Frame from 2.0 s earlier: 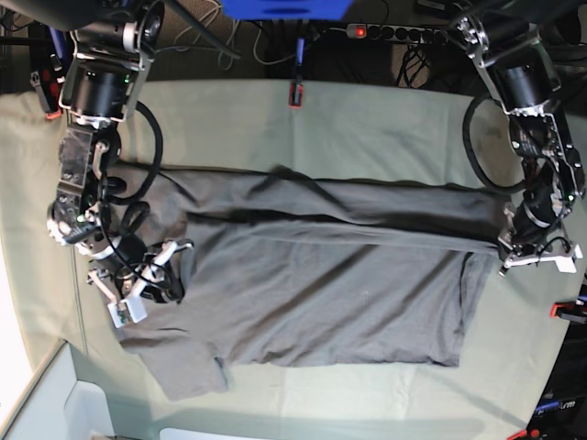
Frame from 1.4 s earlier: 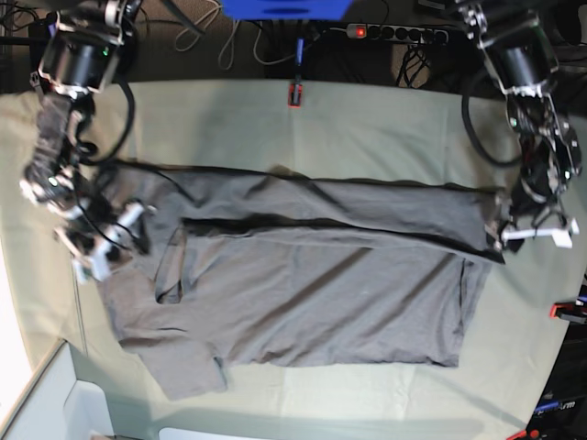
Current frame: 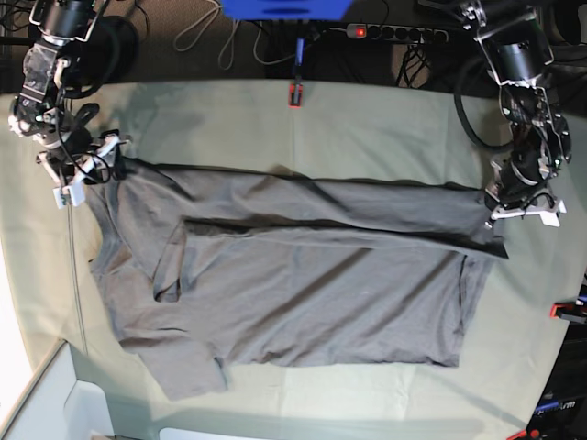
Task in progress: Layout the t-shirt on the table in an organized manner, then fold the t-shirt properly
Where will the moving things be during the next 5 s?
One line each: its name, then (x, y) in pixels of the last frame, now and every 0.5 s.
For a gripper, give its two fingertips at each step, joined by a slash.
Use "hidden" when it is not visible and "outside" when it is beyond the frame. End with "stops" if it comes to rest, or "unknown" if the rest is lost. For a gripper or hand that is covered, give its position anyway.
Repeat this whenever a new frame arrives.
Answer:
grey t-shirt: (290, 273) (286, 269) (283, 260) (283, 249) (281, 228) (280, 221) stops
robot's left gripper: (495, 207)/(495, 208) (509, 219)/(508, 220) (513, 197)/(512, 198) (519, 175)/(519, 176) (514, 139)/(514, 140) (509, 129)/(508, 130) (506, 127)/(505, 128) (518, 150)/(517, 151) (523, 132)/(506, 153) (540, 217)/(521, 246) (545, 258)/(521, 289)
robot's right gripper: (122, 176)/(98, 179) (98, 175)/(97, 175) (80, 169)/(78, 170) (72, 155)/(71, 155) (76, 124)/(75, 124) (86, 118)/(85, 118) (91, 119)/(73, 123) (73, 158)/(50, 161) (78, 182)/(55, 185) (94, 262)/(74, 263) (118, 283)/(100, 284)

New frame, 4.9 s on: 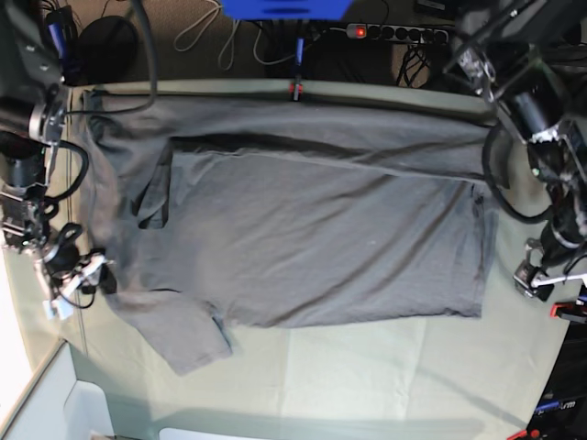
grey t-shirt: (279, 218) (279, 218) (279, 218) (279, 218) (279, 218) (279, 218) (279, 211) (280, 199) (280, 188) (277, 178) (274, 168)
robot's left gripper: (546, 255)/(525, 288) (525, 247)/(497, 271) (526, 245)/(498, 270) (512, 278)/(480, 299) (497, 270)/(463, 285) (488, 271)/(478, 275) (483, 283)/(482, 283) (480, 290)/(479, 291) (497, 266)/(496, 267) (510, 218)/(509, 219) (507, 189)/(506, 190)
robot's right gripper: (113, 290)/(95, 291) (96, 288)/(78, 286) (110, 274)/(92, 272) (114, 265)/(107, 265) (112, 265)/(110, 265) (111, 264)/(109, 264) (111, 267)/(109, 267) (90, 259)/(89, 259) (82, 232)/(80, 232) (73, 197)/(72, 197) (76, 171)/(75, 171)

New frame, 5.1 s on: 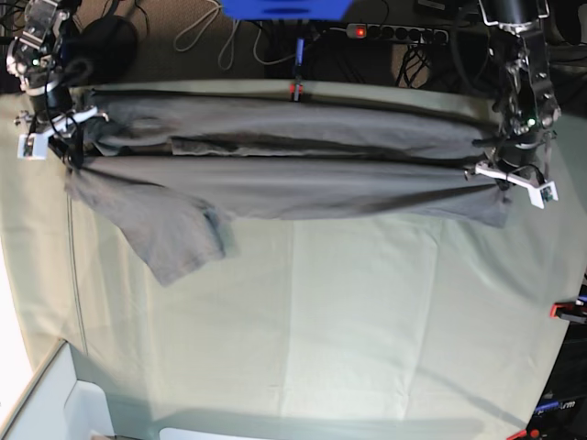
robot's left gripper: (507, 183)/(505, 184) (509, 180)/(507, 181) (507, 172)/(498, 177) (536, 188)/(510, 207) (509, 204)/(487, 226) (502, 207)/(478, 226) (502, 206)/(478, 225) (502, 210)/(479, 230) (498, 212)/(485, 223) (499, 211)/(482, 225) (509, 210)/(486, 229)
robot's right gripper: (77, 167)/(75, 167) (77, 156)/(76, 156) (83, 156)/(70, 155) (75, 170)/(55, 170) (78, 218)/(58, 218) (133, 244)/(112, 249) (154, 256)/(133, 262) (158, 256)/(137, 262) (158, 247)/(137, 254) stops

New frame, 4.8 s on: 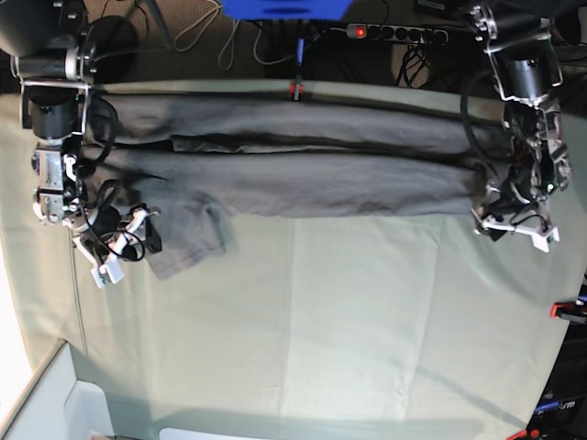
grey t-shirt: (273, 164) (273, 164) (277, 165) (278, 166) (279, 167) (283, 183) (288, 209) (287, 218) (285, 202) (286, 185) (286, 171)
robot's left gripper: (507, 209)/(484, 227) (503, 224)/(492, 234) (497, 229)/(497, 229) (504, 249)/(503, 249) (504, 248)/(503, 248) (504, 251)/(504, 252) (516, 313)/(515, 313) (497, 336)/(496, 337) (498, 329)/(497, 330) (495, 261)/(494, 262) (514, 205)/(513, 206)
robot's right gripper: (158, 248)/(137, 255) (157, 248)/(136, 255) (156, 249)/(135, 256) (164, 275)/(143, 281) (167, 261)/(146, 266) (165, 270)/(164, 270) (141, 359)/(139, 360) (105, 346)/(103, 346) (80, 307)/(78, 307) (78, 227)/(76, 227) (88, 174)/(86, 174)

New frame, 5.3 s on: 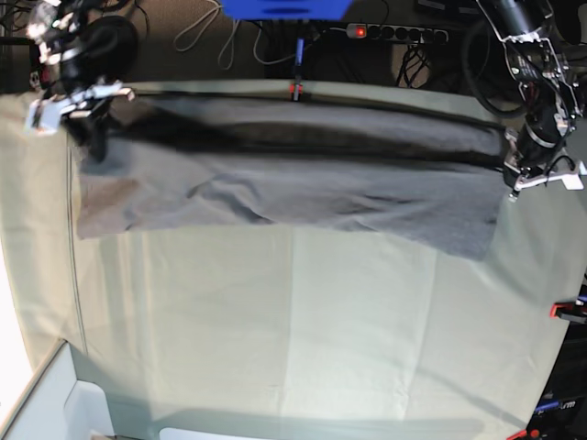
grey t-shirt: (285, 167) (285, 167) (285, 167) (284, 166) (284, 166) (284, 166) (284, 166) (281, 166) (272, 164) (247, 164) (228, 161)
robot's left gripper: (515, 184)/(514, 185) (509, 172)/(509, 172) (500, 171)/(500, 171) (499, 170)/(499, 171) (508, 151)/(496, 176) (516, 164)/(504, 189) (504, 176)/(490, 198) (487, 182)/(486, 184) (469, 217)/(467, 219) (345, 233)/(343, 233) (258, 190)/(255, 189)
robot's right gripper: (97, 161)/(95, 161) (101, 141)/(99, 141) (112, 130)/(111, 130) (129, 118)/(128, 118) (124, 114)/(105, 114) (127, 115)/(107, 116) (128, 120)/(108, 121) (127, 127)/(108, 128) stops

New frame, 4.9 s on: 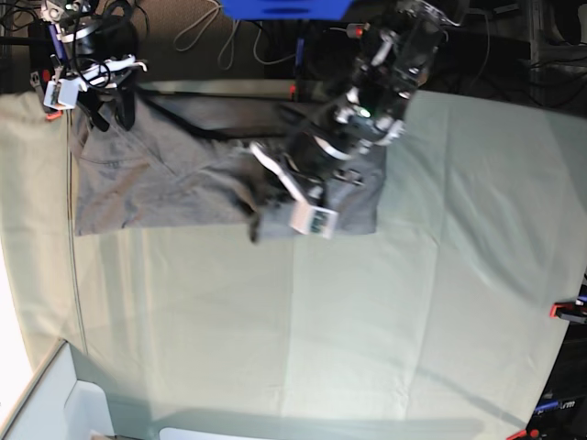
robot's left gripper: (270, 203)/(267, 202) (244, 166)/(241, 165) (247, 177)/(212, 163) (246, 192)/(195, 167) (285, 171)/(236, 156) (218, 150)/(177, 116) (327, 206)/(277, 181) (500, 213)/(451, 220) stops
robot's right gripper: (127, 126)/(108, 127) (125, 131)/(106, 131) (123, 131)/(102, 132) (97, 159)/(72, 159) (94, 167)/(70, 167) (97, 164)/(74, 162) (119, 160)/(96, 160) (122, 164)/(118, 164) (126, 165)/(102, 167) (105, 174)/(79, 174) (95, 176)/(71, 172)

